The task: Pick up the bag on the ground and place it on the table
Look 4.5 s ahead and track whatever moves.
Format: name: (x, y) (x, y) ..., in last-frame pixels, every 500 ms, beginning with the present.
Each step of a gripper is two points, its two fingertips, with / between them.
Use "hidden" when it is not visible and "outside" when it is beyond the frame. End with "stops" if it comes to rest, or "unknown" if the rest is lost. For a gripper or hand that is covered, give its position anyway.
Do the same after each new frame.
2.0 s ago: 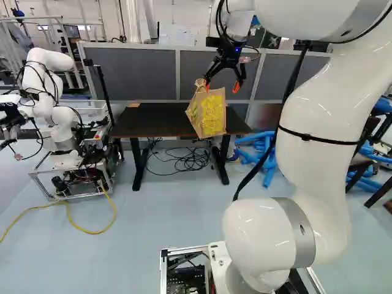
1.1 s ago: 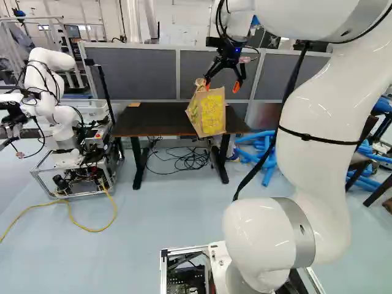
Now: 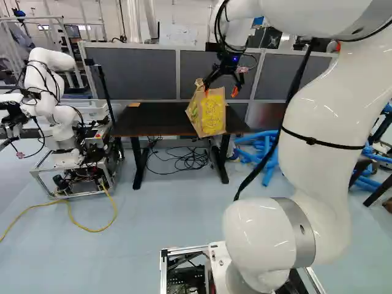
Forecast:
robot's right gripper: (208, 98)/(232, 98) (207, 102)/(231, 102) (206, 108)/(230, 107) (205, 114)/(229, 113) (204, 120)/(228, 119) (204, 125)/(228, 124) (203, 128)/(229, 127) (203, 131)/(229, 130) stops

